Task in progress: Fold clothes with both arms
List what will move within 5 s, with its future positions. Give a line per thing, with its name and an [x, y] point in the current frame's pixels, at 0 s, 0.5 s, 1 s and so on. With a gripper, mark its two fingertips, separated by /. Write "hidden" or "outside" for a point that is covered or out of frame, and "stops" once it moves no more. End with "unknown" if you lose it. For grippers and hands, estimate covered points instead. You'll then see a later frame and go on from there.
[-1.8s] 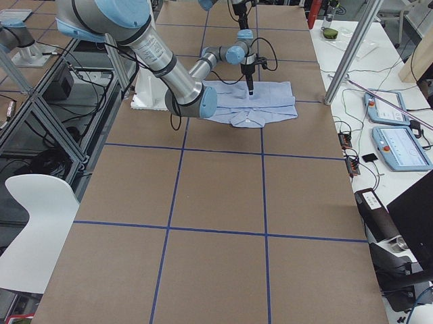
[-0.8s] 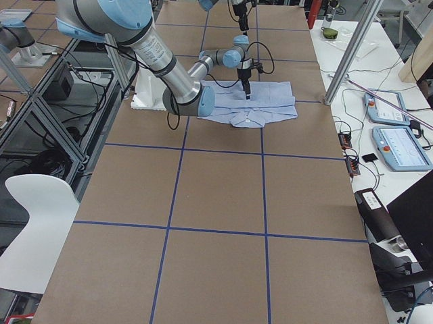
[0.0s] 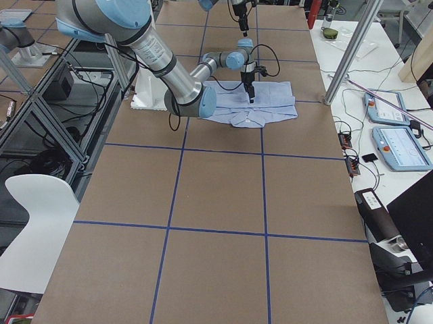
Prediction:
robot's left gripper: [247, 31]/[246, 37] [247, 31]/[245, 37] [247, 32]/[246, 37] [247, 32]/[246, 38] [247, 33]/[246, 38] [248, 34]/[247, 39] [249, 35]/[248, 41] [249, 36]/[248, 41] [248, 37]/[248, 42] [249, 37]/[248, 42] [247, 40]/[247, 45]
robot's right gripper: [248, 97]/[252, 103] [250, 100]/[254, 106] [252, 109]/[257, 115] [251, 122]/[257, 128] [253, 119]/[259, 126] [255, 107]/[262, 114] [257, 106]/[264, 113] [259, 109]/[266, 115] [259, 111]/[266, 117] [262, 113]/[269, 119] [262, 121]/[269, 127]

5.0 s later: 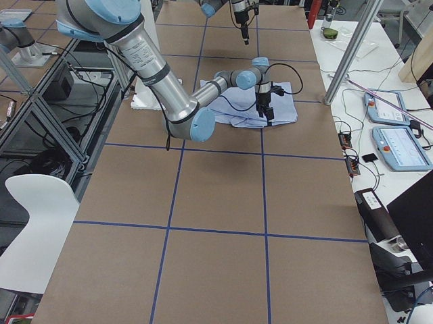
robot's right gripper: [262, 120]/[269, 126] [260, 125]/[268, 131] [252, 113]/[260, 120] [231, 97]/[236, 105] [213, 91]/[218, 99] [207, 88]/[212, 96] [209, 95]/[214, 102] [209, 98]/[214, 105] [209, 97]/[214, 105] [208, 99]/[213, 106] [209, 101]/[214, 108]

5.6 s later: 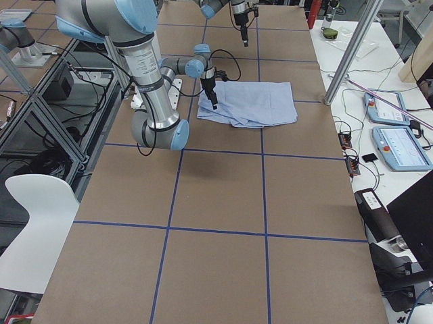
robot's right gripper: [211, 103]/[215, 109] [210, 104]/[214, 110] [210, 102]/[213, 107] [211, 104]/[211, 105] [211, 102]/[211, 102] [208, 102]/[208, 103] [206, 106]/[206, 107] [203, 108]/[205, 115] [202, 111]/[204, 121] [201, 113]/[202, 122] [206, 102]/[208, 112]

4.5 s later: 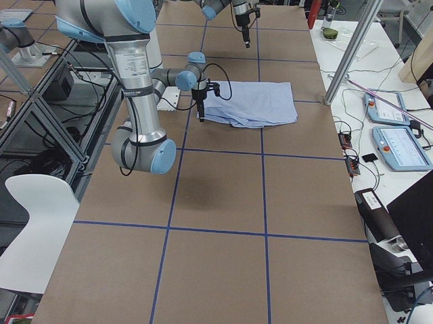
robot's left gripper: [248, 43]/[248, 48] [248, 43]/[248, 48] [249, 44]/[248, 48] [249, 44]/[248, 49] [249, 45]/[249, 50] [249, 45]/[249, 50] [249, 45]/[249, 49] [234, 55]/[235, 59] [212, 70]/[214, 74] [203, 77]/[206, 83] [202, 81]/[204, 87]
robot's right gripper: [201, 112]/[202, 122] [207, 101]/[209, 111] [221, 100]/[222, 110] [223, 109]/[225, 119] [226, 120]/[227, 129] [225, 122]/[226, 131] [222, 109]/[223, 119] [217, 94]/[217, 105] [214, 87]/[213, 100] stops

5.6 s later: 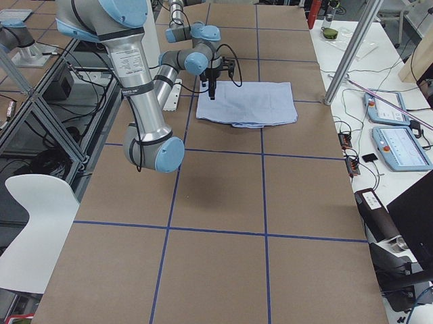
robot's right gripper: [214, 87]/[213, 100] [214, 87]/[213, 100] [214, 87]/[213, 100] [214, 88]/[213, 101] [210, 90]/[205, 102] [206, 97]/[198, 107] [207, 102]/[198, 112] [205, 106]/[196, 116] [204, 109]/[194, 118] stops

